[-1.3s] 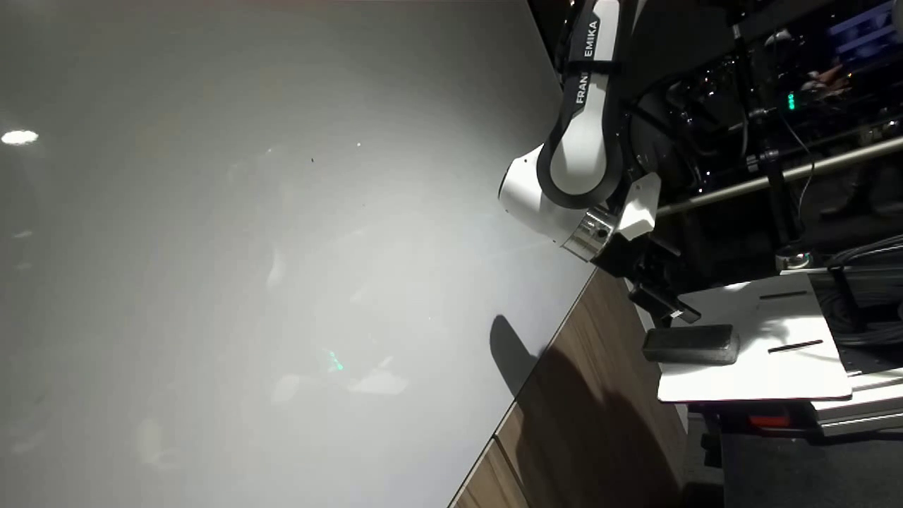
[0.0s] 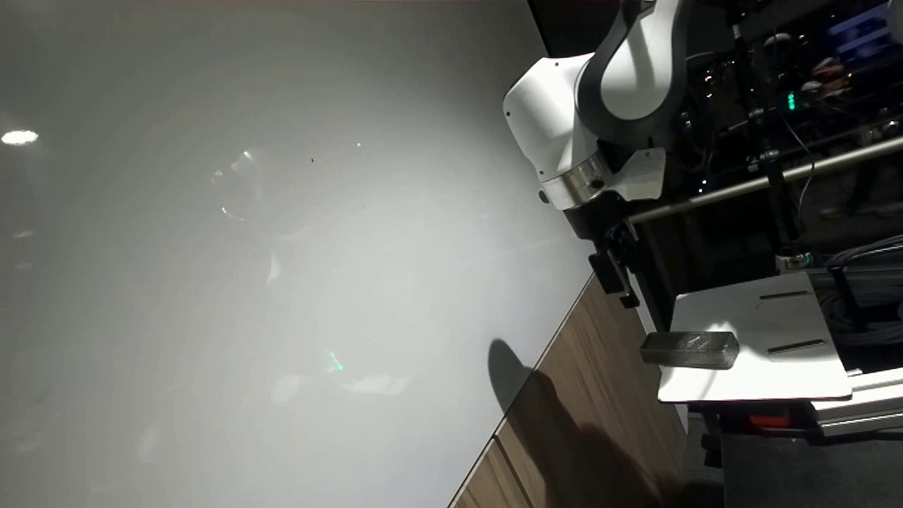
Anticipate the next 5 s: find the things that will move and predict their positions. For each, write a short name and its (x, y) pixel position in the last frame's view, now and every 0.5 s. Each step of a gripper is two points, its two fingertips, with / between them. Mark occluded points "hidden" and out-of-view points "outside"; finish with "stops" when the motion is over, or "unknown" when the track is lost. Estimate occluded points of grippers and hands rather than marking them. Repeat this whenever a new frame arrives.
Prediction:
dark rectangular eraser block: (689, 349) (689, 349) (689, 349) (689, 349) (689, 349) (683, 343) (672, 332) (690, 328) stops
gripper: (639, 274)/(634, 306) (662, 292)/(663, 329) (669, 307)/(668, 346) (690, 315)/(689, 356) (692, 323)/(690, 363) (685, 334)/(683, 357) (675, 323)/(671, 344) (690, 319)/(691, 339) (690, 323)/(693, 344) (689, 324)/(693, 345) (684, 313)/(690, 349)

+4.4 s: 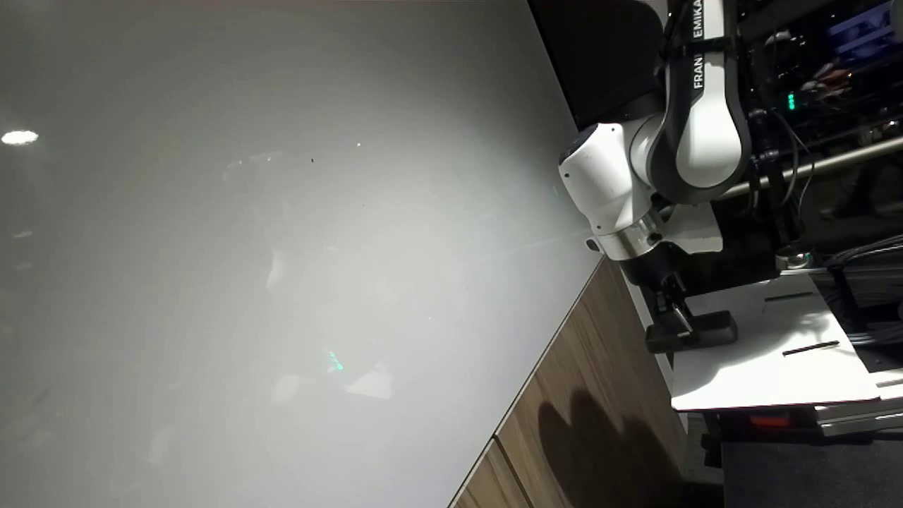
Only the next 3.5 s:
gripper: (689, 324)/(693, 345) (685, 313)/(692, 349) (667, 303)/(671, 337) (616, 237)/(615, 264) (579, 187)/(574, 203) stops

